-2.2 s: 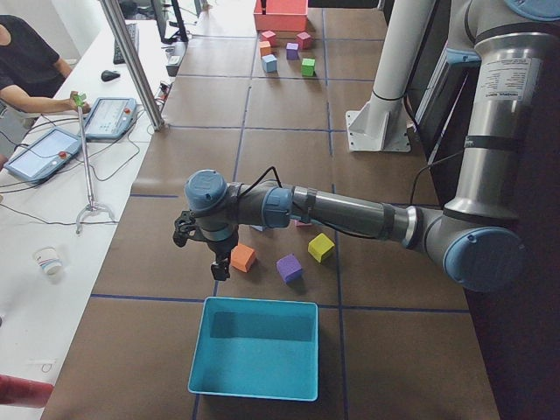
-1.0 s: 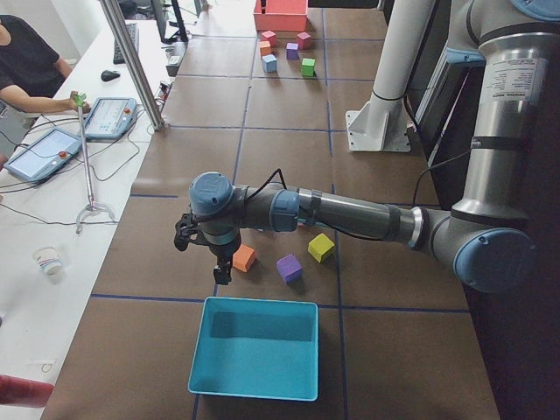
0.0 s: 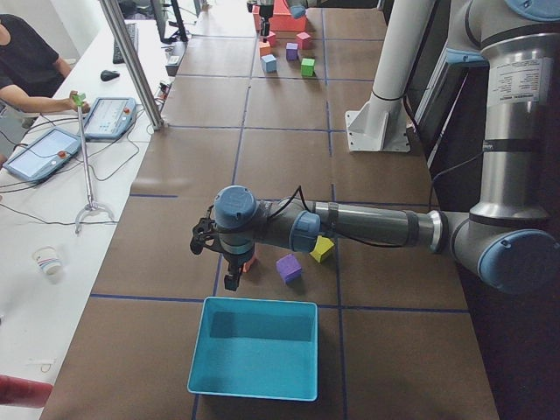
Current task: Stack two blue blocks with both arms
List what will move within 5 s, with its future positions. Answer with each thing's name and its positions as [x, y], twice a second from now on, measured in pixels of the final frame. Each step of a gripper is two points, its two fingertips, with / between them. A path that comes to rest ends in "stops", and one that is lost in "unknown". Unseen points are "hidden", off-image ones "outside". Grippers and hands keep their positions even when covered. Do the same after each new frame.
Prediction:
light blue block: [270, 63] [270, 63] [270, 63] [270, 68] [271, 76] [272, 83] [274, 97] [276, 115] [278, 122] stops
left gripper: [230, 290]/[234, 283] [231, 290]/[234, 283] [232, 290]/[235, 283] [232, 289]/[236, 282] [233, 288]/[236, 281] [233, 286]/[237, 280] [234, 285]/[238, 279] [235, 283]/[239, 277] [235, 283]/[239, 276] [234, 275]/[238, 270] [231, 255]/[236, 251]
right gripper: [264, 41]/[265, 38] [269, 51]/[266, 47] [274, 61]/[267, 57] [274, 69]/[269, 65] [274, 78]/[271, 73] [273, 86]/[273, 80] [274, 101]/[275, 95] [275, 119]/[277, 113] [278, 126]/[279, 119] [278, 121]/[280, 114] [275, 102]/[277, 96]

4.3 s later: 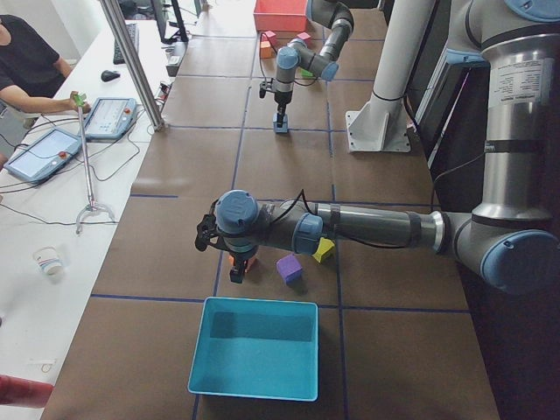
light blue block: hidden hidden hidden [259, 218] [259, 218] [259, 218] [259, 218] [259, 217] [272, 161] [281, 119] [283, 110]
left gripper: [235, 283]/[239, 276] [232, 262]/[237, 257] [228, 242]/[234, 238] [228, 225]/[235, 223] [238, 223]/[246, 222] [244, 222]/[253, 222] [246, 222]/[255, 223] [248, 222]/[258, 222] [267, 165]/[271, 161] [280, 125]/[281, 118] [281, 116]/[282, 109]
right gripper: [279, 128]/[281, 121] [276, 109]/[278, 103] [273, 89]/[275, 84] [270, 73]/[272, 68] [270, 64]/[271, 61] [270, 61]/[271, 58] [270, 64]/[271, 60] [270, 65]/[271, 61] [272, 59]/[274, 54] [274, 53]/[276, 49] [276, 52]/[278, 48]

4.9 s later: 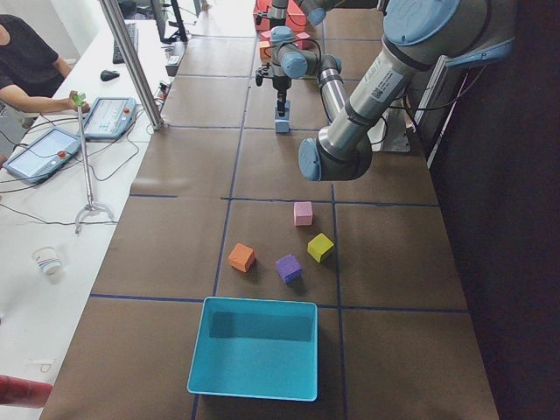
left gripper: [281, 115]/[282, 108] [280, 116]/[281, 109] [280, 117]/[280, 110] [280, 118]/[280, 111] [281, 119]/[281, 112] [280, 124]/[279, 117] [268, 145]/[266, 139] [256, 166]/[252, 160] [244, 190]/[240, 185] [227, 231]/[229, 227] [211, 272]/[218, 268]

